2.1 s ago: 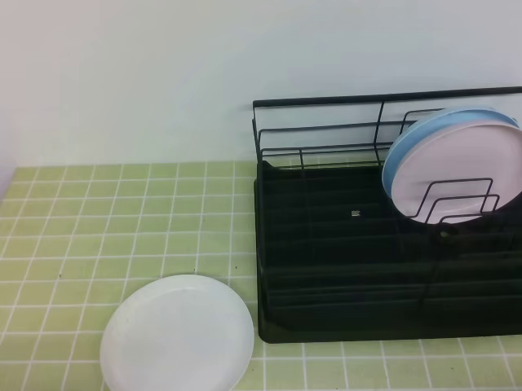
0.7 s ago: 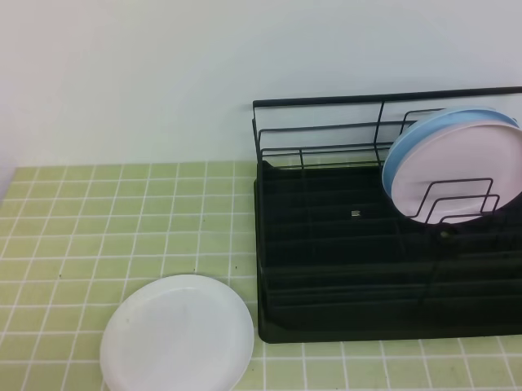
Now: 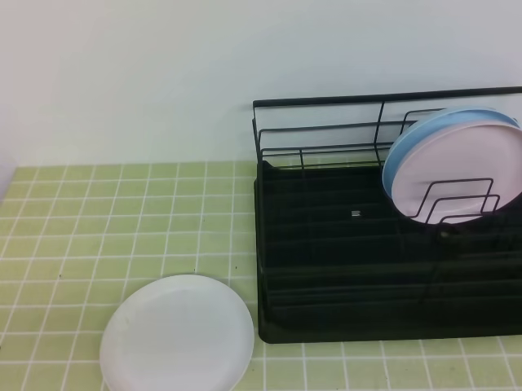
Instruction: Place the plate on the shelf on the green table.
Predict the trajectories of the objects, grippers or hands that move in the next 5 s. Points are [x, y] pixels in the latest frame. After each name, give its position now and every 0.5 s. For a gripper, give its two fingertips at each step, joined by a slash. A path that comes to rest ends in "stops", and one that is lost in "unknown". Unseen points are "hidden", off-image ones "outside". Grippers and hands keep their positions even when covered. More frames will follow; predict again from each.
white plate: [177, 338] [177, 338] [177, 338] [177, 338] [177, 338] [177, 338] [177, 338] [177, 338] [177, 338] [179, 335] [187, 313]
left gripper: outside [20, 308]/[16, 314] [60, 295]/[57, 303] [98, 296]/[90, 310] [80, 305]/[69, 314] [95, 301]/[84, 323] [109, 295]/[101, 328] [113, 288]/[116, 324] [117, 288]/[119, 323] [124, 289]/[127, 324] [122, 276]/[126, 312]

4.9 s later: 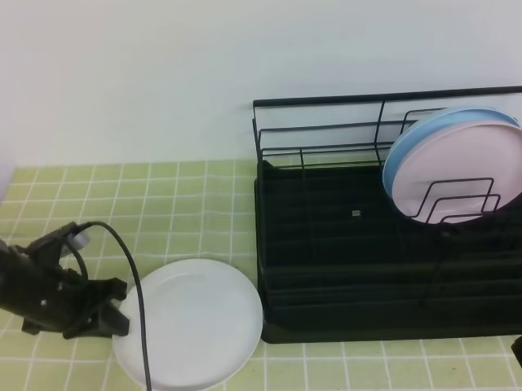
white plate: [188, 325] [189, 263] [210, 213] [234, 207] [276, 191] [324, 206] [368, 216] [499, 112] [470, 151] [466, 152] [462, 173]
left gripper: [125, 290]/[127, 327] [117, 229]/[122, 255] [128, 198]/[122, 203] [134, 181]/[128, 189] [168, 171]/[161, 179] [212, 178]/[205, 186] [229, 208]/[219, 215] [182, 227]/[175, 233] [140, 239]/[133, 248] [132, 240]/[127, 248] [130, 244]/[126, 251]
right gripper: [514, 343]/[517, 350] [503, 332]/[509, 343] [468, 275]/[476, 293] [436, 206]/[448, 231] [409, 199]/[419, 222] [378, 198]/[386, 216] [387, 223]/[390, 231] outside [519, 134]/[520, 147] [511, 144]/[514, 155] [512, 163]/[515, 176]

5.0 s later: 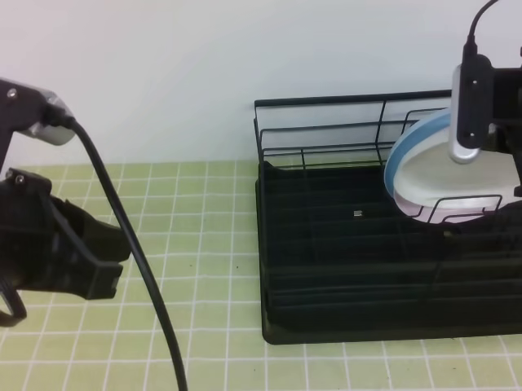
white plate: [462, 173] [460, 192] [460, 201] [462, 202] [463, 199] [462, 193] [461, 186] stops
left gripper: [130, 244]/[126, 251] [131, 246]/[126, 254] [131, 248]/[126, 255] [131, 248]/[126, 255] [129, 255]/[124, 262] [126, 267]/[121, 275] [123, 279]/[117, 287] [114, 318]/[110, 326] [110, 336]/[106, 344] [103, 323]/[99, 330] [27, 347]/[23, 354]
right gripper: [512, 163]/[515, 176] [496, 146]/[511, 177] [491, 158]/[509, 181] [493, 189]/[507, 189] outside outside outside outside outside outside outside

